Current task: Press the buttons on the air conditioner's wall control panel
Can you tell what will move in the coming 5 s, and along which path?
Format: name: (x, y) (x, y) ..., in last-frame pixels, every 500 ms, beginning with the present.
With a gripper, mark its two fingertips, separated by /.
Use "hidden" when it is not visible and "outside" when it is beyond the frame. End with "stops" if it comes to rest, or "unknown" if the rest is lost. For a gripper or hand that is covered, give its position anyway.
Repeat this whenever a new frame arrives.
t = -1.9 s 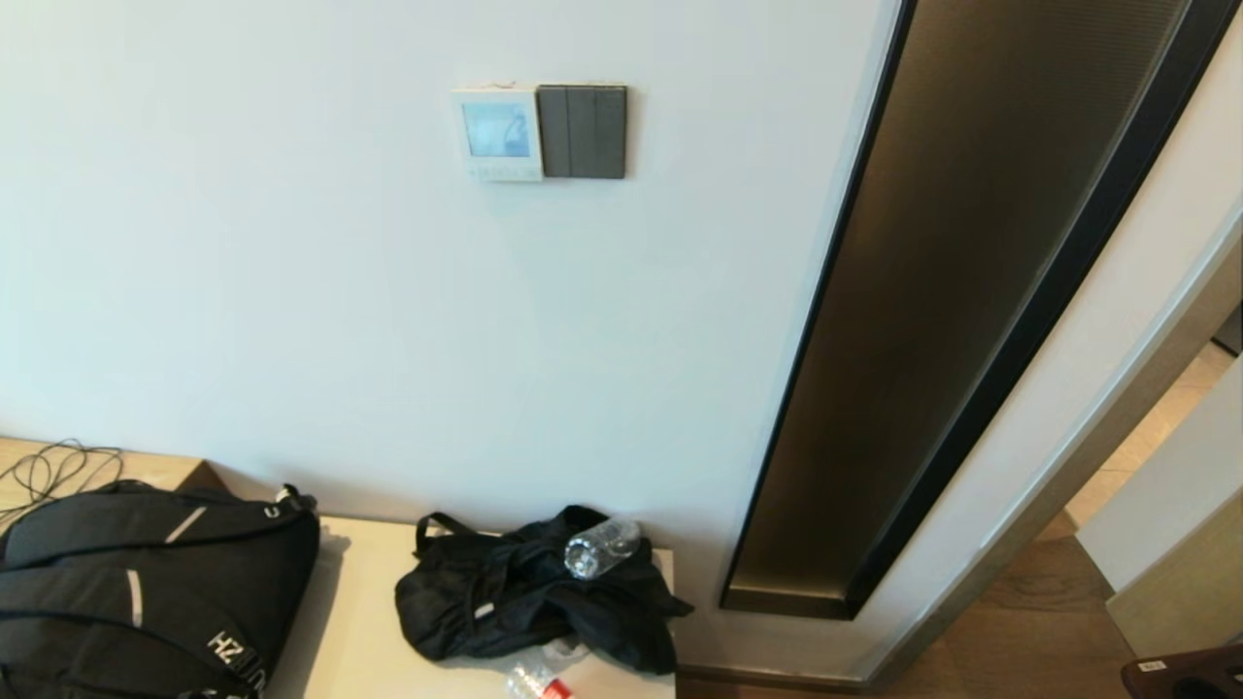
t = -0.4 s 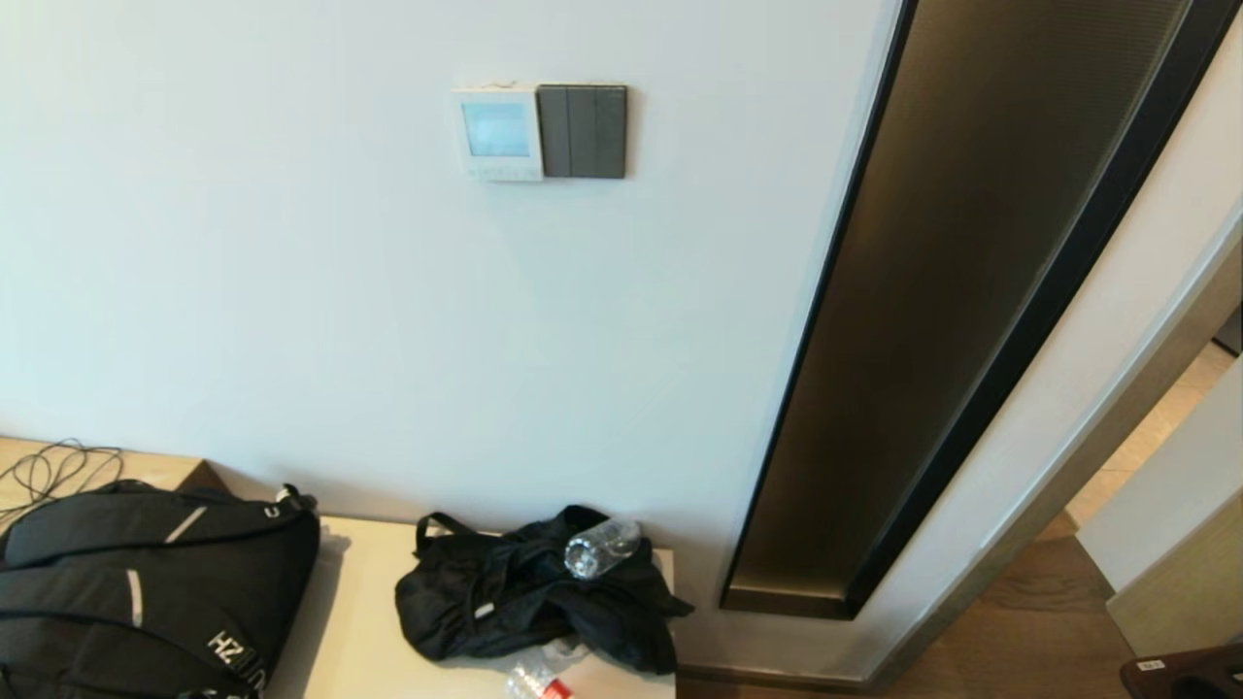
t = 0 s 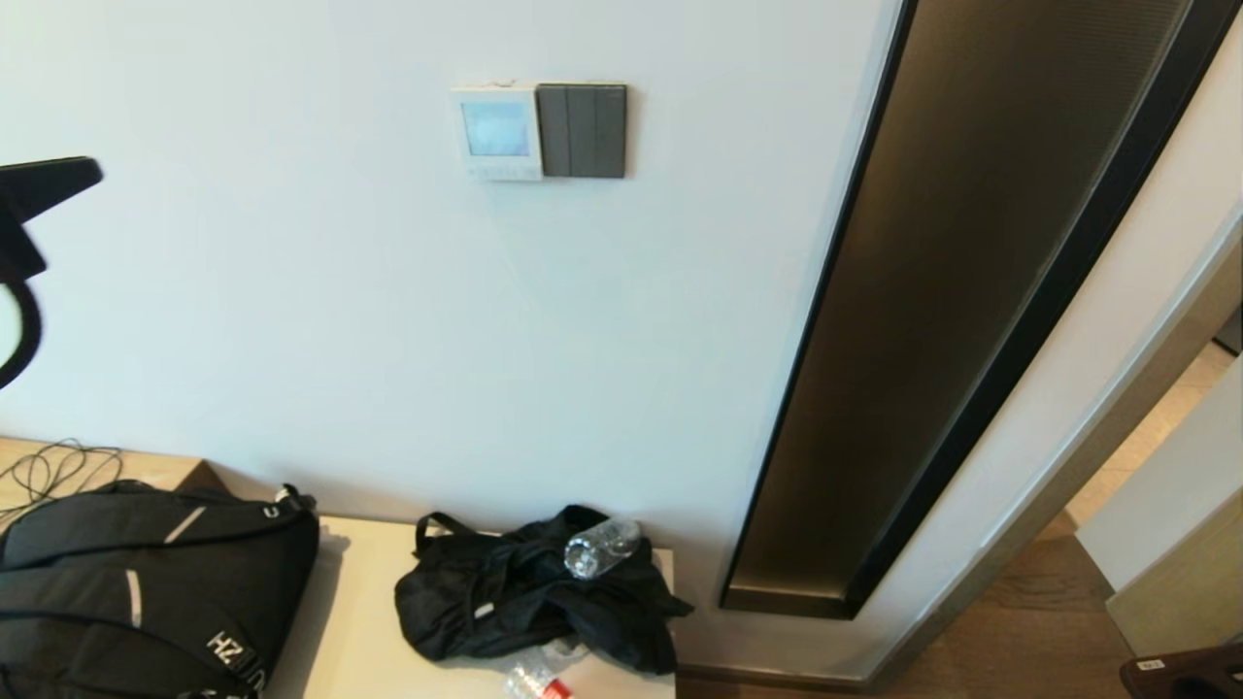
robot's left gripper: (75, 143)/(78, 142) (400, 138)/(402, 138) (483, 152)/(485, 152) (520, 166)/(522, 166) (537, 157)/(539, 157) (541, 158)/(543, 158) (542, 163)/(544, 163) (533, 160)/(534, 160) (524, 168)/(525, 168) (493, 161)/(495, 161) (495, 147)/(497, 147)

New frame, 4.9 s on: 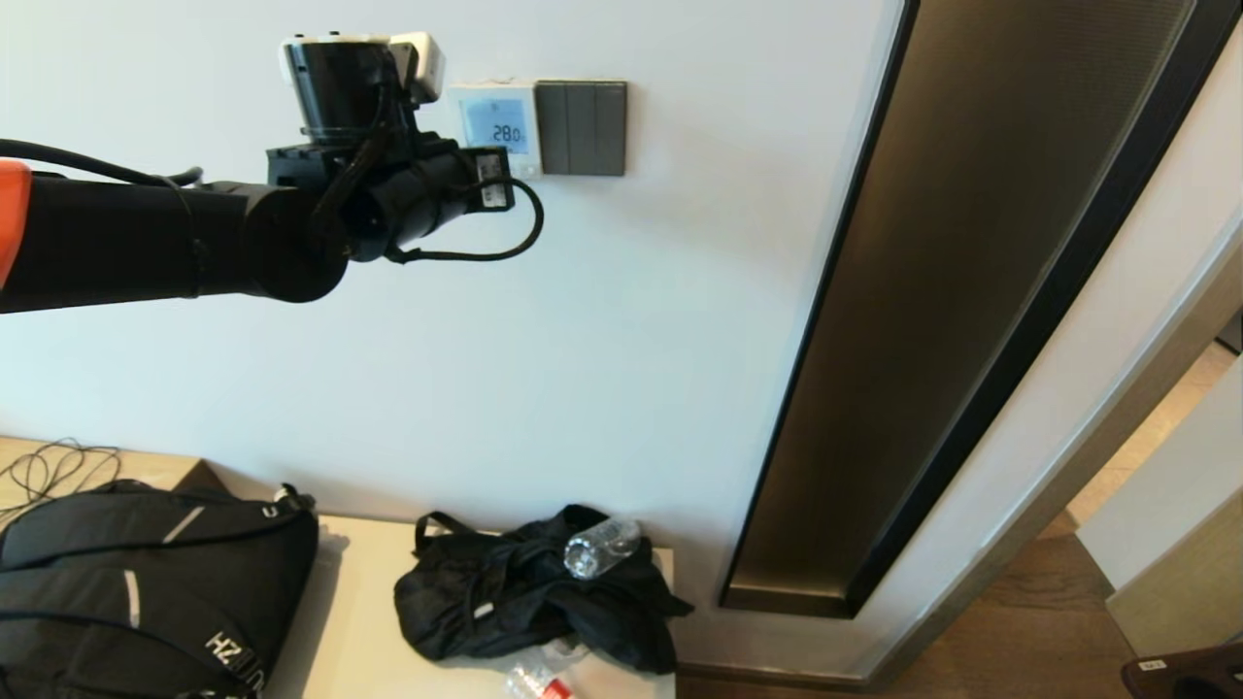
robot's left gripper: (493, 150)/(494, 150) (502, 155)/(503, 155) (511, 159)/(513, 159) (518, 167)/(520, 167) (516, 164)/(518, 164) (511, 158)/(512, 158) (513, 159)/(514, 159) (517, 164)/(518, 164) (501, 154)/(503, 154) (426, 158)/(428, 157) (206, 231)/(209, 231)

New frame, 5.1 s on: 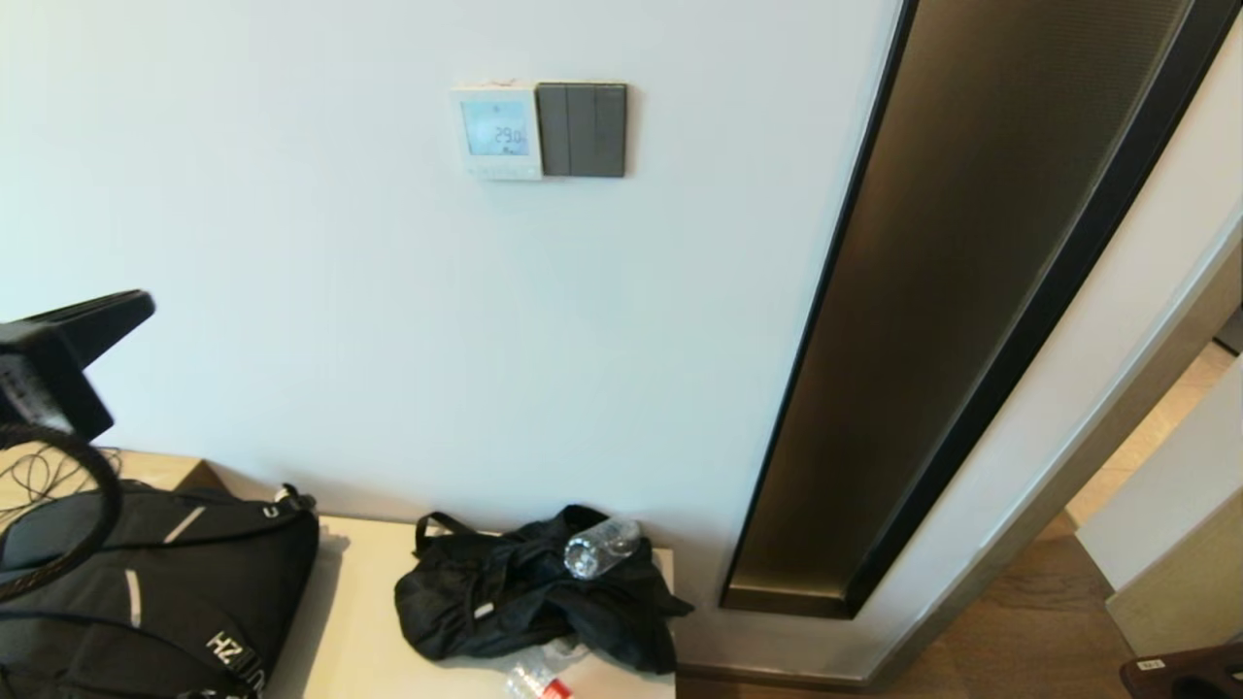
robot's left gripper: (127, 276)/(130, 276) outside outside outside outside outside stops

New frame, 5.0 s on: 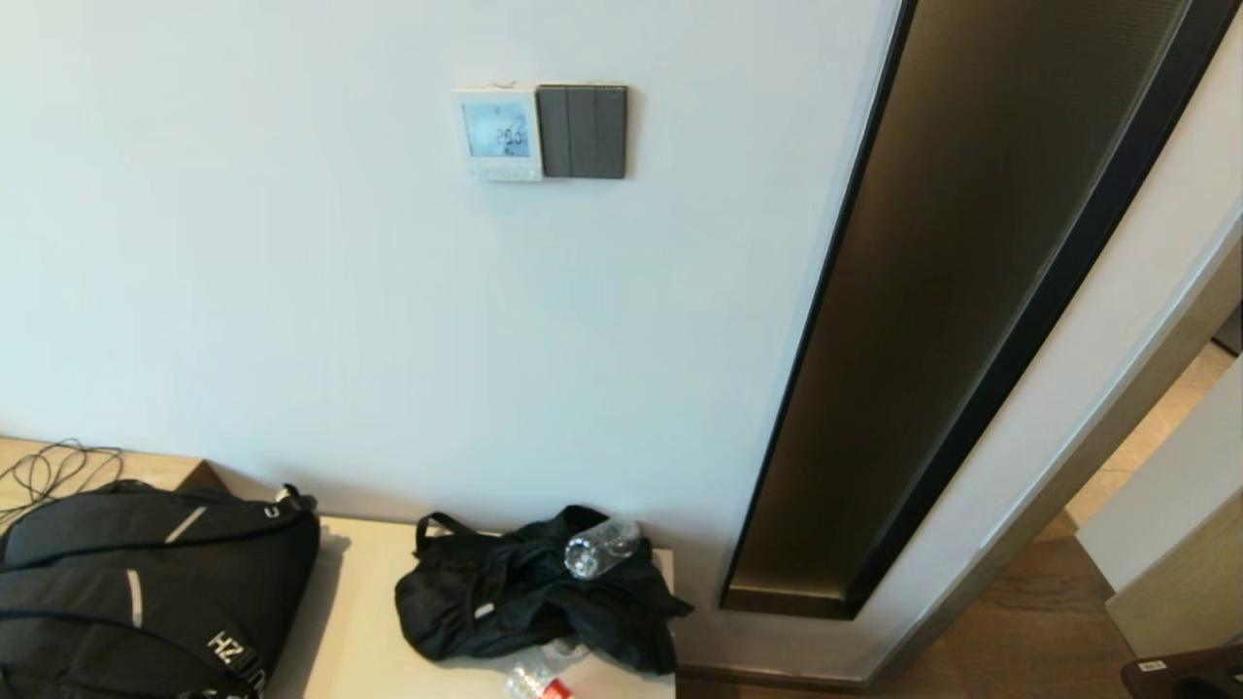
robot's left gripper: outside outside outside outside outside outside outside outside outside outside (108, 69)/(111, 69)

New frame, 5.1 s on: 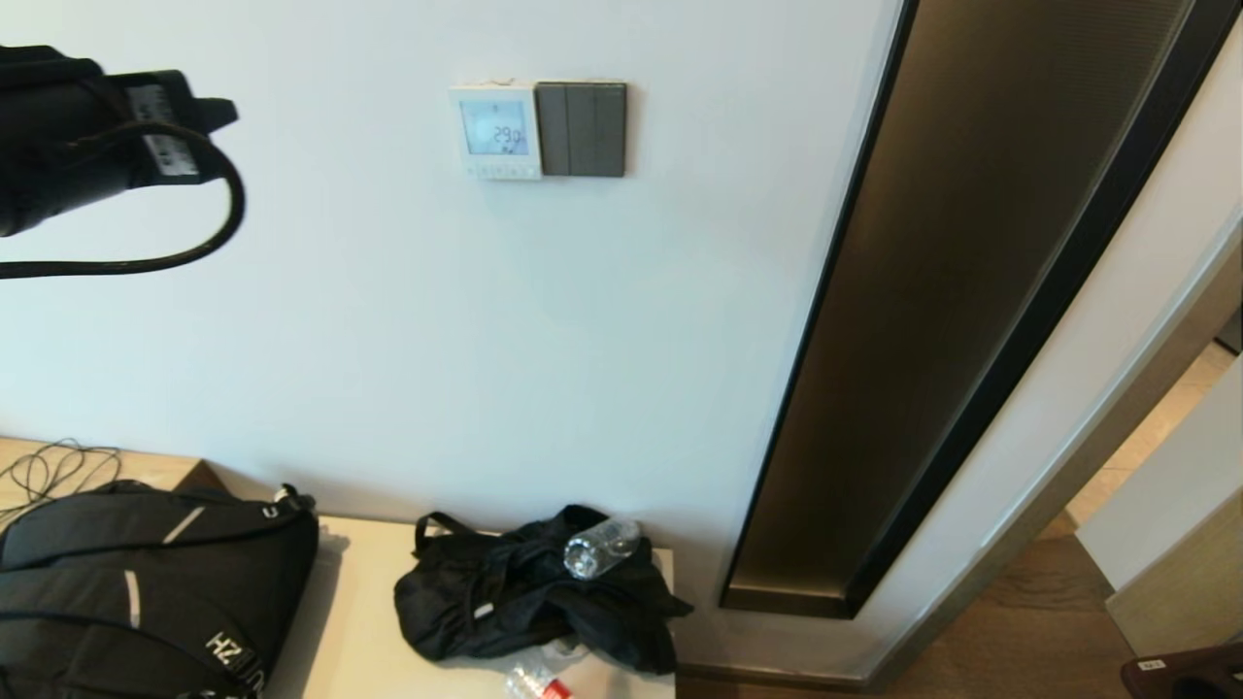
robot's left gripper: (215, 85)/(218, 85) (401, 152)/(403, 152) (497, 170)/(499, 170) (530, 158)/(532, 158) (542, 156)/(544, 156) (548, 162)/(550, 162) (547, 166)/(549, 166) (539, 167)/(541, 167) (538, 169)/(539, 169) (533, 166)/(534, 166) (527, 155)/(529, 155)

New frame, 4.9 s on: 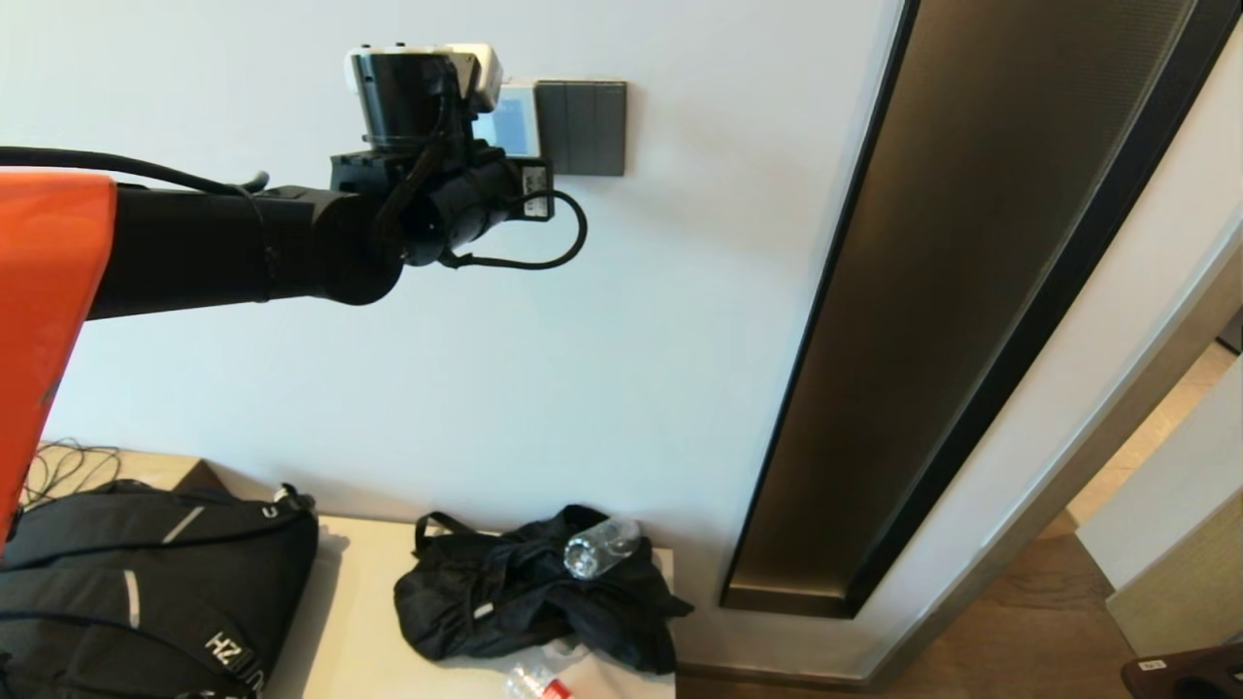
robot's left gripper: (528, 156)/(529, 156) (528, 158)/(530, 158) (518, 159)/(520, 159) (431, 180)/(433, 180) (244, 245)/(246, 245) (37, 410)/(40, 409) outside outside outside outside outside

